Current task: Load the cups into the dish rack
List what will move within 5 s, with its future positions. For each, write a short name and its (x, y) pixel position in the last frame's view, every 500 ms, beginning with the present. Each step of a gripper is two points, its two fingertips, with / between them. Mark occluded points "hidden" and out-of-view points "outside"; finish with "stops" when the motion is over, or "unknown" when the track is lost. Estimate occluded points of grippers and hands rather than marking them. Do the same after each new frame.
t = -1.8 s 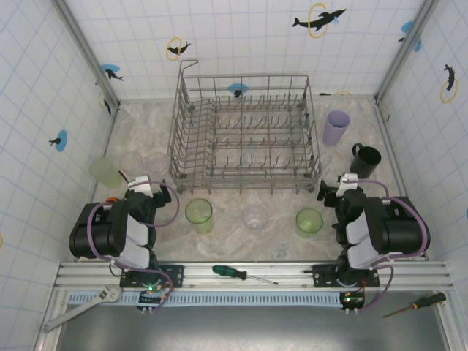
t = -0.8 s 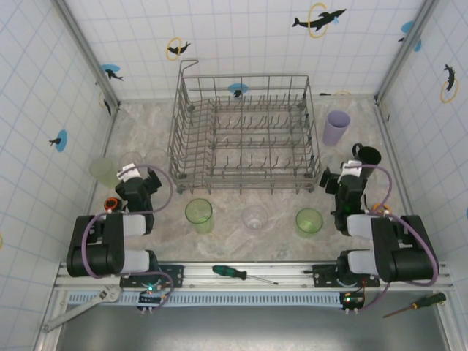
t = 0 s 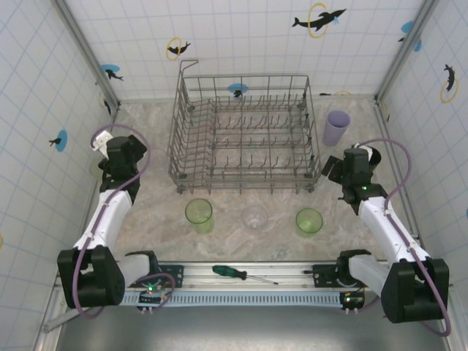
short green translucent cup: (309, 222) (309, 222) (309, 222) (309, 222) (309, 222) (310, 217) (325, 197) (335, 169) (333, 144) (306, 133) (279, 122)
robot's left gripper: (110, 156)/(130, 138) (122, 151)/(143, 135) (129, 148)/(150, 134) (130, 149)/(151, 135) (129, 146)/(151, 133) (128, 146)/(150, 132) (130, 140)/(152, 127) (132, 130)/(155, 117) (155, 110)/(178, 101) (181, 104)/(202, 94) (200, 105)/(213, 91)
robot's right gripper: (330, 162)/(356, 172) (328, 173)/(355, 183) (321, 189)/(348, 198) (313, 208)/(335, 214) (315, 218)/(331, 221) (321, 216)/(322, 216) (338, 202)/(338, 203) (353, 170)/(354, 170) (345, 144)/(346, 144) (306, 121)/(307, 122) (280, 124)/(281, 124)

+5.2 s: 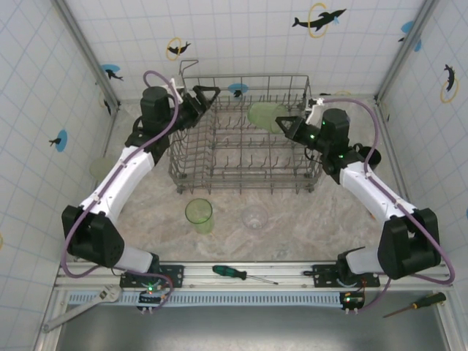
short green translucent cup: (268, 118) (261, 109) (254, 106) (253, 107) (252, 106) (251, 101) (249, 96) (241, 92) (236, 104) (233, 108) hidden
robot's left gripper: (208, 106)/(219, 90) (225, 105)/(233, 89) (241, 111)/(248, 94) (247, 108)/(252, 93) (248, 104)/(252, 92) (250, 103)/(255, 94) (242, 84)/(252, 77) (226, 77)/(243, 72) (226, 91)/(244, 89) (227, 95)/(244, 95) (227, 100)/(244, 101)
robot's right gripper: (277, 119)/(277, 119) (268, 110)/(269, 110) (262, 110)/(262, 110) (259, 111)/(259, 111) (258, 111)/(259, 112) (257, 112)/(263, 117) (277, 119)/(289, 126) (291, 133)/(309, 138) (292, 143)/(313, 147) (290, 145)/(311, 149) (288, 146)/(310, 149)

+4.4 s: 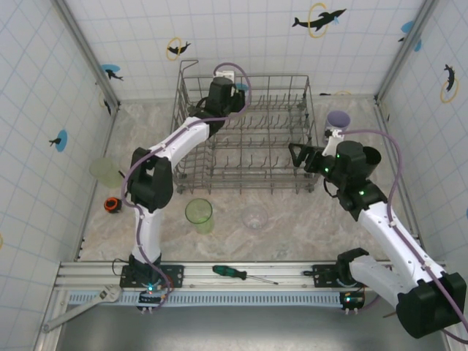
short green translucent cup: (233, 108) hidden hidden hidden (234, 121) stops
robot's left gripper: (226, 93)/(243, 93) (227, 100)/(243, 100) (229, 103)/(245, 105) (228, 105)/(244, 108) (223, 106)/(245, 110) (221, 107)/(244, 109) (214, 100)/(238, 100) (213, 99)/(238, 99) (215, 107)/(239, 106) (216, 116)/(239, 114) (217, 115)/(240, 112)
robot's right gripper: (290, 145)/(312, 149) (289, 146)/(310, 149) (288, 146)/(310, 149) (289, 146)/(311, 150) (289, 148)/(311, 152) (290, 143)/(313, 148) (289, 136)/(313, 142) (310, 122)/(335, 132) (327, 117)/(353, 126) (335, 112)/(358, 122) (343, 114)/(356, 121)

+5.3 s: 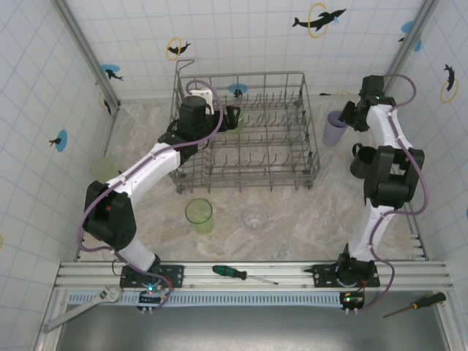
purple plastic cup: (336, 128) (332, 124) (339, 115) (325, 110) (312, 106) (297, 103) (281, 103) (268, 103) (263, 102) (263, 96) (264, 91)
robot's left gripper: (216, 112)/(239, 110) (216, 112)/(239, 110) (216, 114)/(239, 111) (216, 113)/(239, 110) (226, 111)/(247, 105) (238, 108)/(252, 97) (247, 105)/(255, 91) (250, 101)/(255, 86) (252, 98)/(254, 88) (254, 100)/(256, 90) (255, 89)/(257, 80)
robot's right gripper: (341, 117)/(353, 123) (344, 126)/(345, 126) (352, 117)/(353, 118) (356, 90)/(357, 91) (326, 99)/(327, 100) (308, 109)/(309, 109) (294, 107)/(294, 107) (282, 106)/(282, 107) (275, 108)/(275, 108) (271, 110)/(272, 112) (275, 108)/(281, 115)

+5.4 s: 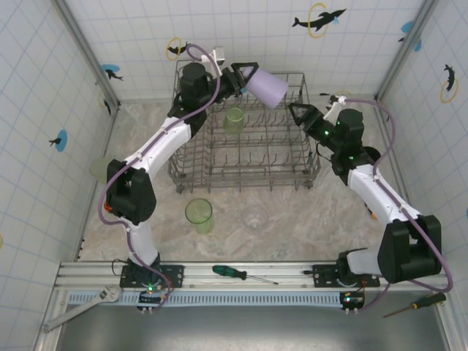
purple plastic cup: (265, 86) (261, 91) (258, 97) (261, 107) (263, 115) (261, 119) stops
robot's left gripper: (250, 73)/(257, 66) (243, 72)/(256, 69) (246, 75)/(261, 76) (259, 89)/(274, 95) (259, 90)/(273, 98) (259, 101)/(273, 109) (259, 101)/(273, 109) (254, 101)/(275, 113) (256, 90)/(280, 102) (242, 90)/(269, 99) (232, 110)/(258, 117)
robot's right gripper: (291, 105)/(301, 114) (305, 117)/(325, 126) (312, 132)/(335, 140) (313, 140)/(336, 148) (313, 140)/(336, 148) (313, 142)/(336, 150) (313, 143)/(336, 151) (313, 143)/(336, 151) (314, 146)/(338, 155) (333, 140)/(358, 150) (349, 141)/(371, 154)

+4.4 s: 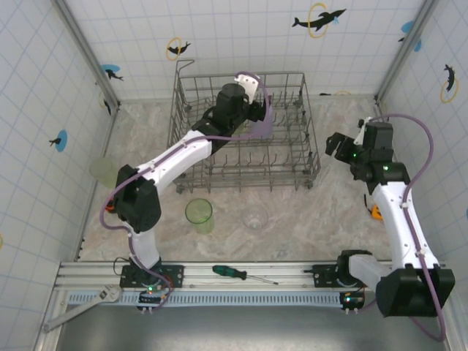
black mug: (365, 161) (365, 161) (365, 161) (365, 161) (365, 160) (364, 159) (360, 147) (352, 121) (334, 104) (315, 94) (301, 92)
robot's left gripper: (244, 89)/(270, 98) (235, 105)/(261, 113) (227, 108)/(253, 115) (226, 116)/(251, 123) (224, 116)/(250, 123) (224, 118)/(249, 125) (224, 118)/(250, 124) (229, 115)/(254, 120) (236, 110)/(258, 111) (247, 101)/(261, 102) (260, 96)/(270, 97)
robot's right gripper: (328, 140)/(353, 150) (345, 141)/(370, 153) (352, 140)/(371, 150) (352, 144)/(367, 151) (350, 150)/(360, 154) (353, 156)/(355, 156) (353, 143)/(355, 144) (347, 114)/(349, 115) (331, 93)/(332, 94) (316, 89)/(317, 90) (303, 87)/(303, 88)

